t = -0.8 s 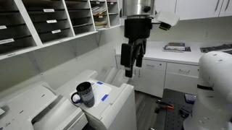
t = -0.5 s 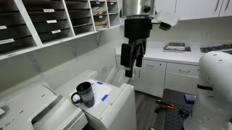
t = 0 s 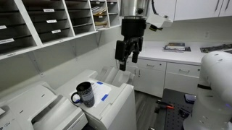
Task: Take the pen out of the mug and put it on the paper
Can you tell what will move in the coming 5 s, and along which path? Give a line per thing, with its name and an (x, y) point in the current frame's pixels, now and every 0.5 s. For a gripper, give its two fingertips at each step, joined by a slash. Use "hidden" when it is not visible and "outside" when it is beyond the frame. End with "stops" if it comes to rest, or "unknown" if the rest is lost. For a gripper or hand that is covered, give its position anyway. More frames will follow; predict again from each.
gripper: (133, 62)/(122, 70) (125, 58)/(116, 64) (109, 63)/(101, 70) (108, 63)/(100, 70) (108, 63)/(100, 70) (108, 63)/(100, 70) (98, 71)/(89, 80) (90, 78)/(83, 89) (81, 85)/(78, 90) (80, 83)/(75, 91) (81, 83)/(75, 94)

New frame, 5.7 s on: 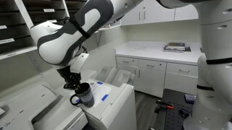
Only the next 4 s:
yellow pen: (83, 95) (83, 91) (80, 81) (90, 79) (99, 78) (107, 76) (101, 80) (96, 83) (92, 86)
gripper: (80, 88)/(79, 91) (80, 85)/(79, 88) (77, 74)/(76, 77) (75, 57)/(73, 59) (96, 57)/(95, 59) (104, 70)/(102, 71) (98, 73)/(96, 75) (93, 69)/(87, 73) (90, 64)/(82, 70)

